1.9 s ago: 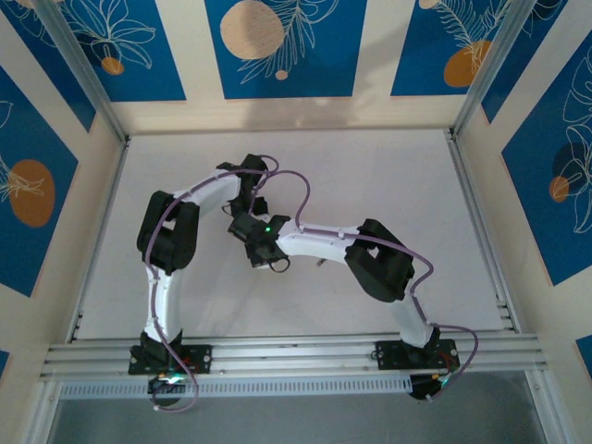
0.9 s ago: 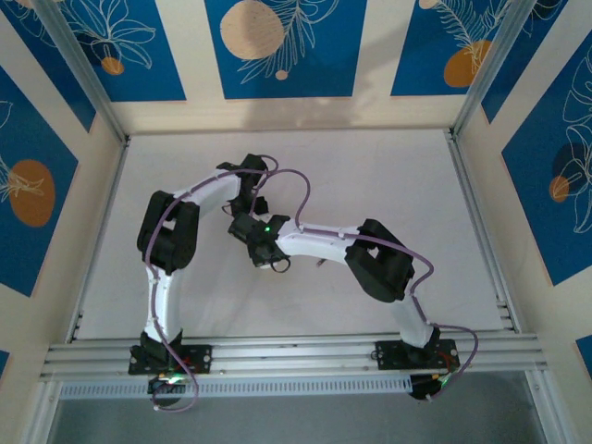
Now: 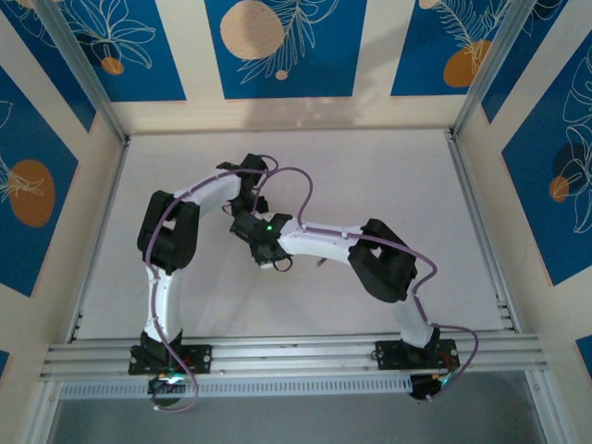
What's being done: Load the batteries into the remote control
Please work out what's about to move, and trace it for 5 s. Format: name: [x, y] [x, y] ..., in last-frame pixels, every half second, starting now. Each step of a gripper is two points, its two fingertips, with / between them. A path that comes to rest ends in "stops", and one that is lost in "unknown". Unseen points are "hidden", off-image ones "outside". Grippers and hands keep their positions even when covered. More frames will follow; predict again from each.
robot's right gripper: [269, 251]/[275, 250] [277, 250]/[282, 249] [282, 244]/[289, 243] [279, 247]/[285, 246] [278, 246]/[284, 245] [280, 246]/[283, 245] [276, 246]/[280, 247] [271, 256]/[274, 257] stops

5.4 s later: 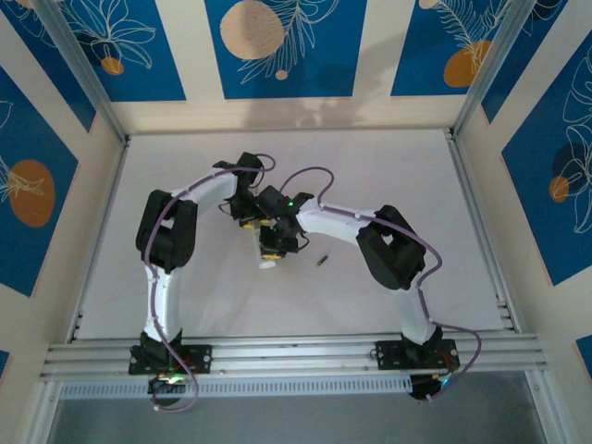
white remote control: [262, 241] [264, 241] [265, 240] [266, 239] [266, 239] [266, 239] [268, 238] [269, 238] [273, 238] stops
robot's left gripper: [256, 226]/[266, 223] [256, 224]/[265, 222] [259, 222]/[265, 220] [258, 221]/[263, 220] [258, 221]/[263, 220] [258, 221]/[263, 219] [259, 221]/[263, 219] [261, 220]/[265, 218] [265, 221]/[270, 219] [261, 222]/[274, 218] [240, 195]/[255, 189]
robot's right gripper: [268, 254]/[271, 255] [270, 252]/[272, 252] [272, 251]/[274, 251] [272, 250]/[274, 250] [270, 250]/[275, 250] [269, 249]/[275, 248] [269, 248]/[276, 248] [271, 247]/[278, 247] [289, 233]/[296, 233] [286, 237]/[293, 237] [280, 243]/[287, 243]

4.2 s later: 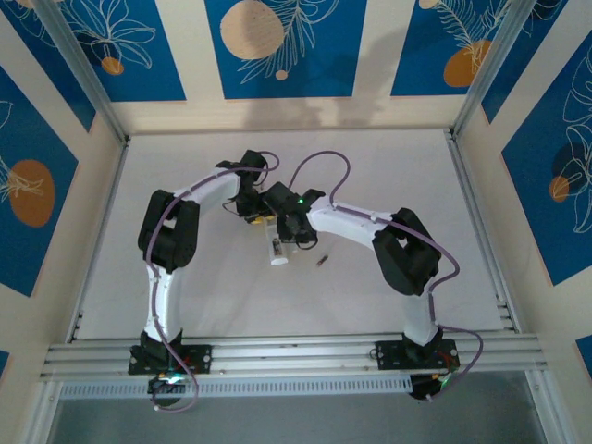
robot's left gripper: [264, 222]/[272, 219] [260, 220]/[274, 215] [226, 188]/[241, 183] [219, 187]/[234, 181] [219, 188]/[234, 182] [219, 188]/[234, 183] [216, 190]/[238, 182] stops
robot's right gripper: [290, 236]/[297, 236] [282, 238]/[289, 238] [279, 246]/[285, 246] [274, 247]/[279, 246] [275, 249]/[280, 248] [275, 250]/[279, 249] [274, 239]/[278, 239] [279, 248]/[283, 248] stops

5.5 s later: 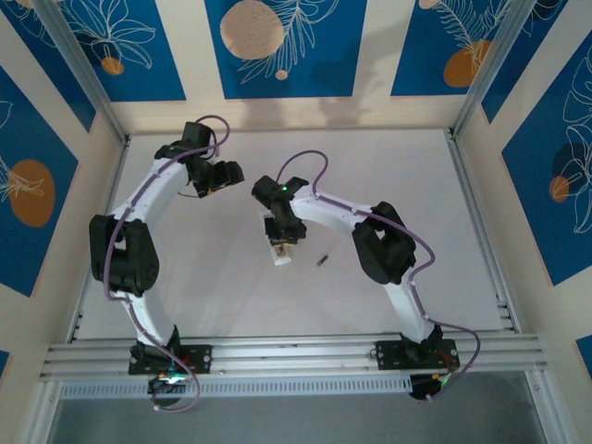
robot's left gripper: [217, 189]/[238, 181] [217, 190]/[239, 182] [217, 190]/[239, 182] [217, 190]/[239, 182] [217, 190]/[239, 182] [217, 190]/[239, 182] [218, 190]/[239, 182] [218, 190]/[240, 182] [220, 190]/[241, 181] [255, 189]/[277, 187] [254, 189]/[277, 188]
robot's right gripper: [280, 244]/[286, 243] [282, 249]/[288, 248] [282, 249]/[287, 248] [281, 251]/[286, 251] [283, 250]/[286, 249] [283, 250]/[285, 249] [283, 251]/[285, 250] [282, 249]/[286, 248] [283, 242]/[288, 241] [322, 250]/[332, 252] [319, 256]/[327, 258]

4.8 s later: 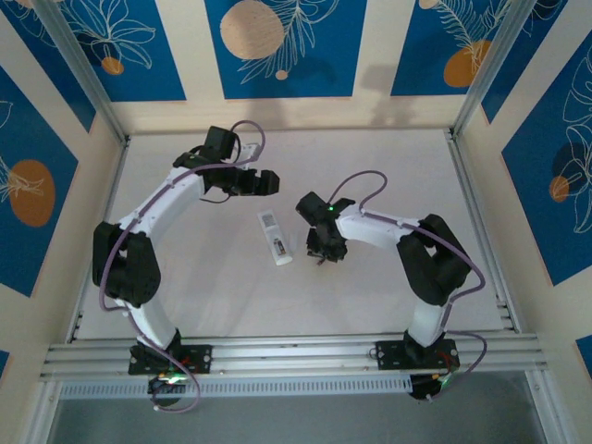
black and copper battery: [322, 261] [322, 261] [323, 261] [329, 200] [326, 194] [325, 191] [324, 191] [300, 209] [280, 225] [279, 236] [280, 246]
robot's left gripper: [255, 189]/[277, 188] [253, 189]/[276, 188] [251, 188]/[275, 188] [277, 178]/[294, 186] [312, 187]/[324, 197] [323, 190]/[327, 194] [322, 192]/[322, 192] [289, 188]/[289, 188] [278, 222]/[278, 222] [279, 236]/[279, 236] [278, 247]/[278, 247]
robot's right gripper: [317, 254]/[327, 256] [321, 258]/[327, 259] [322, 259]/[325, 260] [330, 198]/[331, 200] [328, 191]/[328, 194] [326, 188]/[326, 190] [326, 183]/[327, 196] [350, 194]/[357, 207] [345, 203]/[358, 220] [340, 209]/[354, 228] [339, 209]/[353, 227]

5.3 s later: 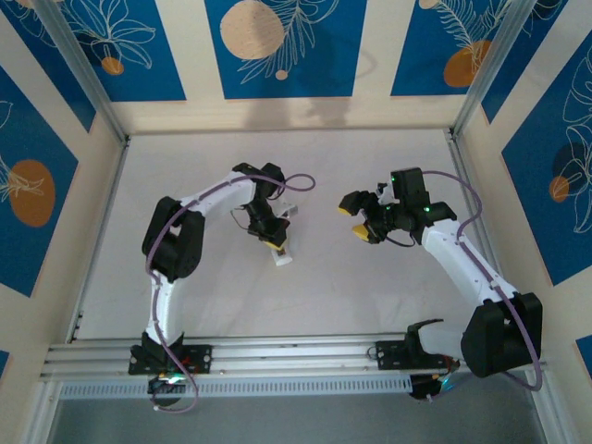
robot's left gripper: [280, 249]/[280, 249] [271, 247]/[278, 250] [270, 213]/[281, 217] [207, 181]/[221, 179] [204, 193]/[228, 186] stops
robot's right gripper: [340, 209]/[353, 227] [337, 210]/[351, 228] [321, 214]/[339, 226] [274, 237]/[287, 236] [271, 234]/[280, 232] [271, 238]/[279, 236] [274, 240]/[279, 239] [275, 241]/[278, 240] [275, 243]/[278, 242] stops

